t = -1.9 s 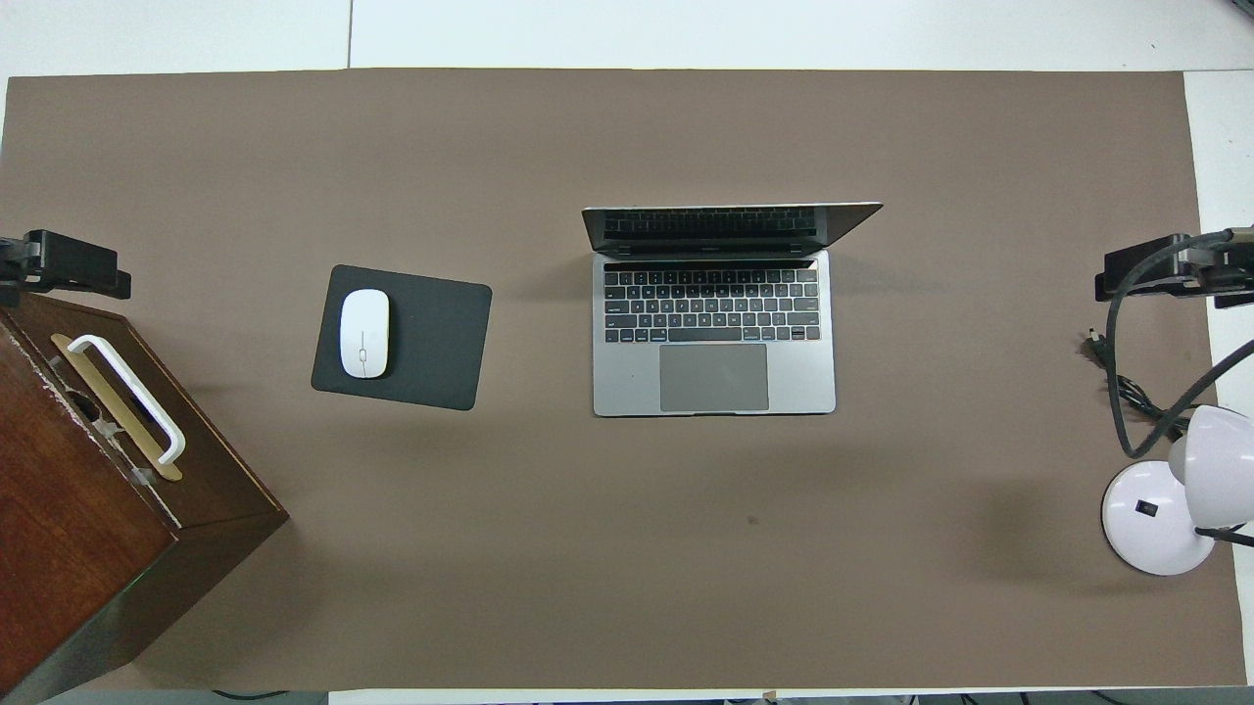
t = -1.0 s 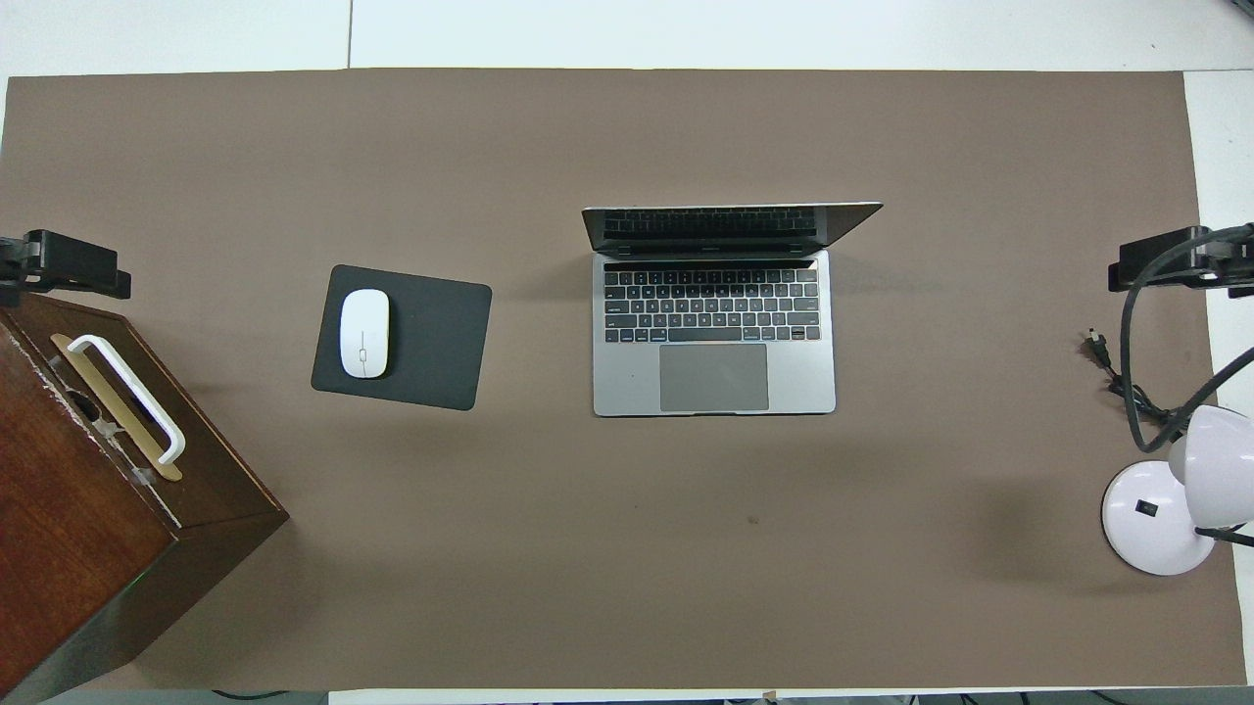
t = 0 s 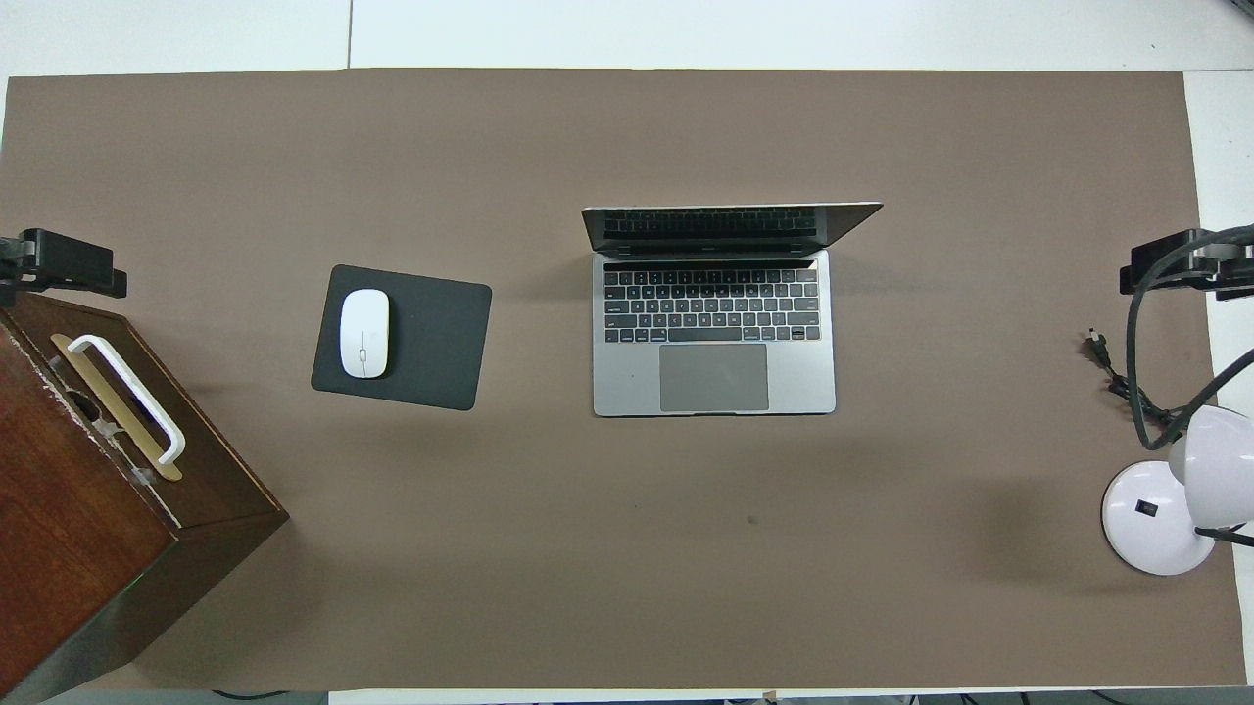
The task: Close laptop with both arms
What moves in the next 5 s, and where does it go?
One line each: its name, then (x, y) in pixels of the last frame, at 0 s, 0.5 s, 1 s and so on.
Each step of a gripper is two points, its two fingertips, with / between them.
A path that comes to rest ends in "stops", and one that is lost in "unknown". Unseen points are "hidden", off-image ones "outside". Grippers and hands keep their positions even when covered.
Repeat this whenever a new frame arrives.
robot's left gripper: (111, 283)/(6, 293) (109, 282)/(3, 292) (100, 285)/(33, 294) (78, 290)/(77, 291) (172, 303)/(171, 303) (286, 334)/(286, 334) (405, 363)/(405, 363) (508, 380)/(507, 380) (564, 385)/(564, 385) (588, 391)/(587, 390) (599, 379)/(599, 379)
robot's right gripper: (1218, 285)/(1127, 280) (1190, 280)/(1172, 279) (1199, 273)/(1198, 273) (1217, 218)/(1216, 218) (1186, 117)/(1185, 118) (1103, 41)/(1102, 41) (974, 30)/(973, 30) (843, 45)/(843, 45) (766, 66)/(765, 66) (701, 102)/(700, 102) (709, 131)/(708, 131)

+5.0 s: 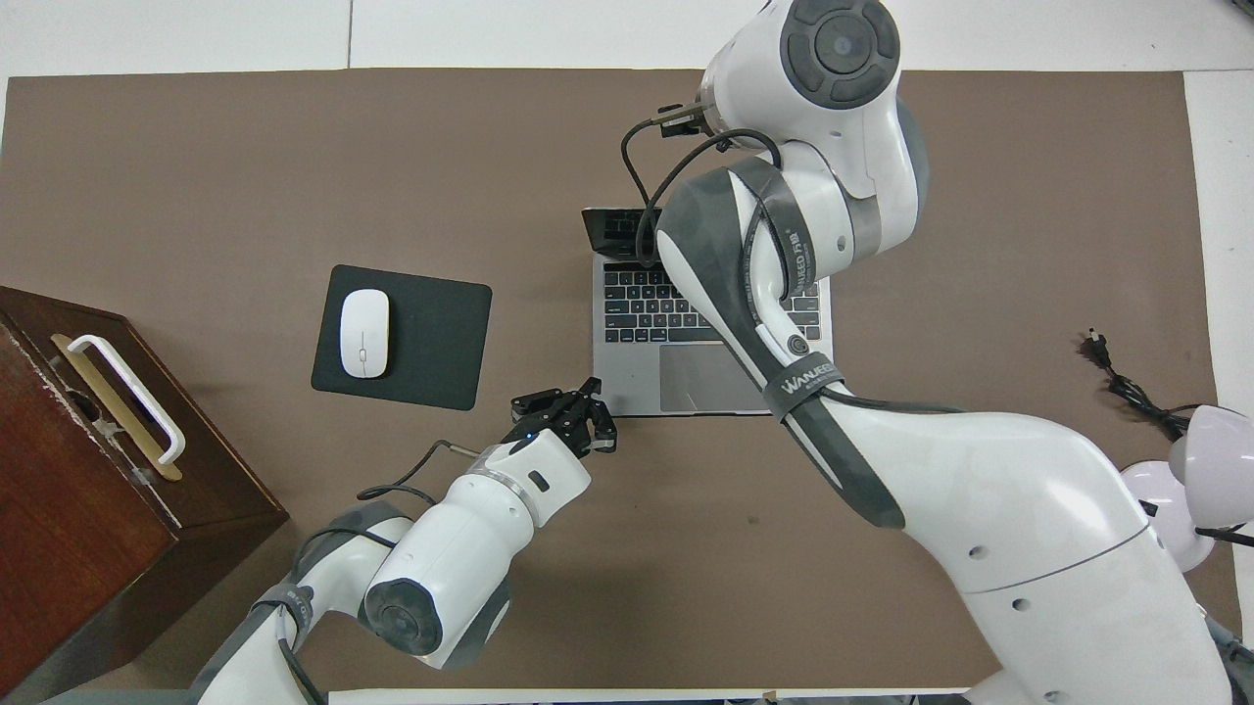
robot's right gripper: (706, 127)/(705, 127) (734, 145)/(733, 145) (741, 150)/(741, 150) (741, 150)/(741, 150) (742, 150)/(741, 150) (771, 162)/(771, 162) (774, 193)/(773, 193) (781, 219)/(780, 219) (779, 249)/(778, 250) (772, 294)/(772, 294) (749, 335)/(749, 335)

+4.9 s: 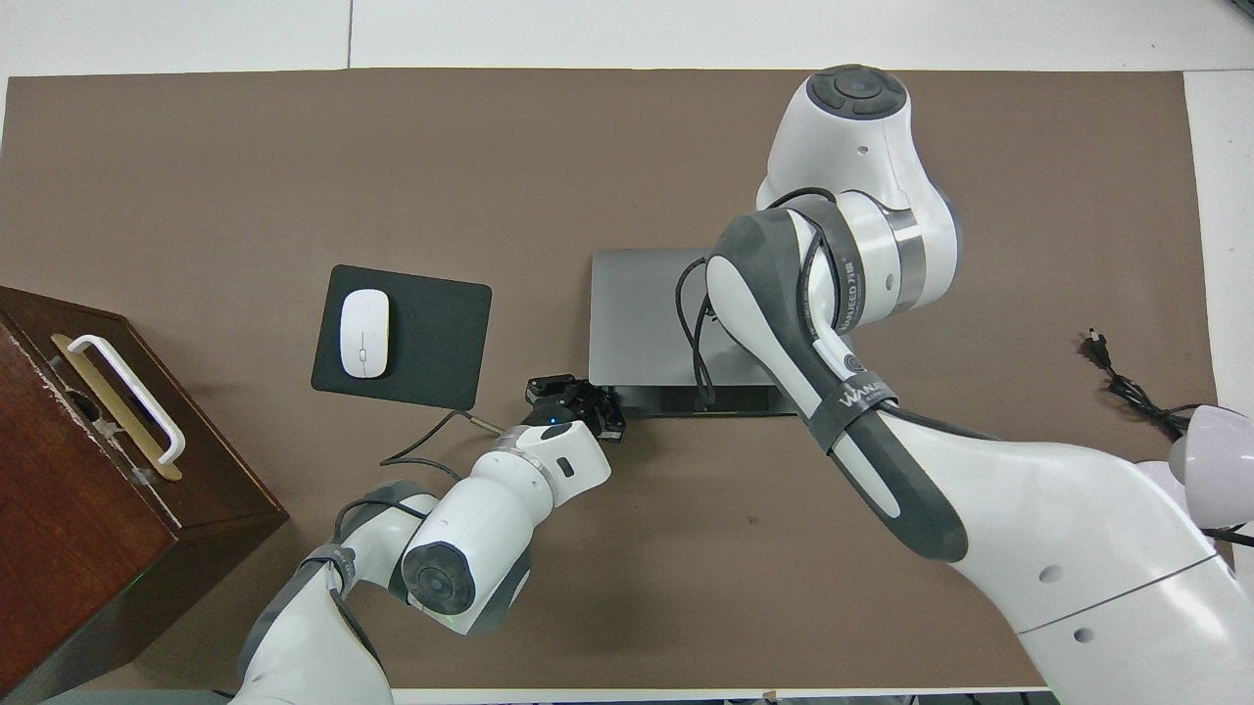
robot's left gripper: (604, 370)/(604, 370) (604, 370)/(604, 370) (604, 371)/(604, 370) (604, 371)/(604, 370) (604, 370)/(604, 370) (604, 379)/(603, 379) (597, 399)/(596, 399) (563, 432)/(562, 431) (522, 419)/(521, 418) (454, 399)/(424, 396) (376, 369)/(290, 369)
robot's right gripper: (755, 331)/(754, 331) (743, 341)/(743, 341) (743, 341)/(743, 341) (752, 314)/(751, 314) (826, 261)/(826, 261) (896, 220)/(869, 223) (955, 196)/(876, 213) (1096, 163)/(1000, 181) (1248, 171)/(1140, 177) outside/(1160, 197) outside/(1147, 255)

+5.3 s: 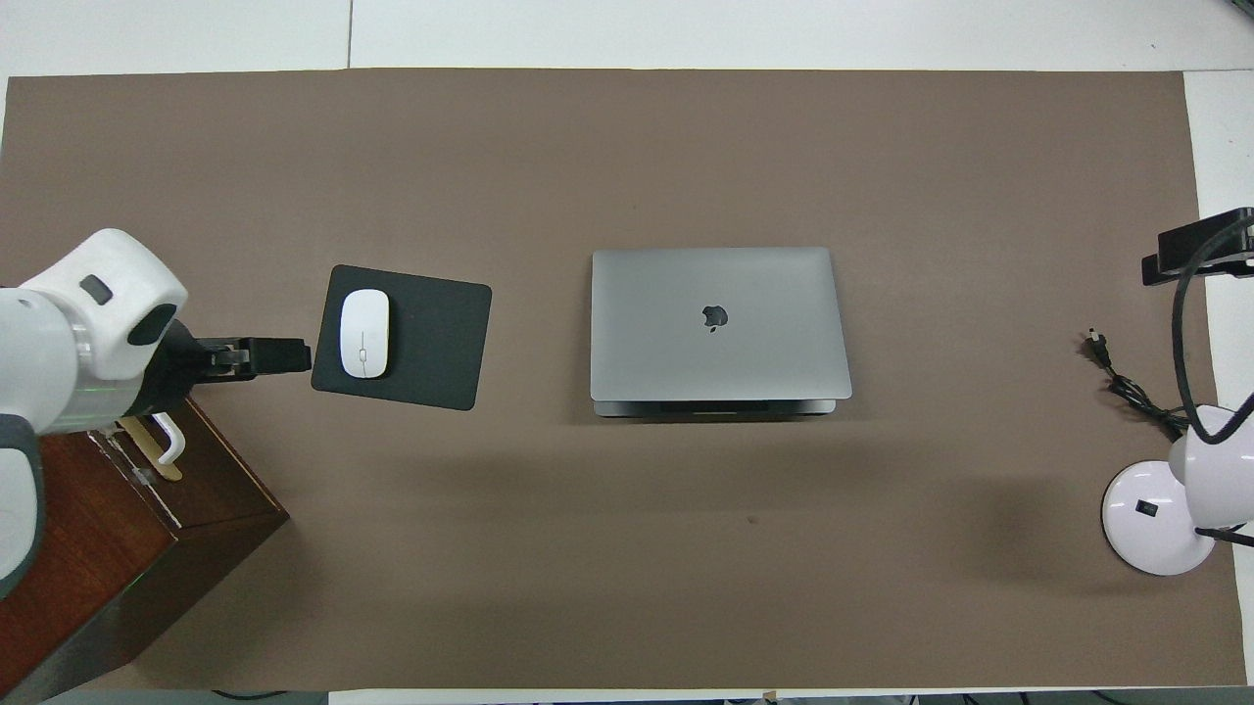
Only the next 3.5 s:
robot's left gripper: (305, 355)/(218, 363) (194, 334)/(106, 353) (151, 298)/(55, 318) (166, 298)/(70, 317) (158, 308)/(59, 326) (147, 301)/(45, 317) (141, 302)/(38, 312) (140, 298)/(37, 308)
robot's right gripper: outside/(1149, 271) outside/(1173, 274) outside/(1165, 279) outside/(1149, 281) (1251, 293)/(1143, 286) (1250, 296)/(1142, 289) (1252, 296)/(1144, 289) outside/(1152, 287)

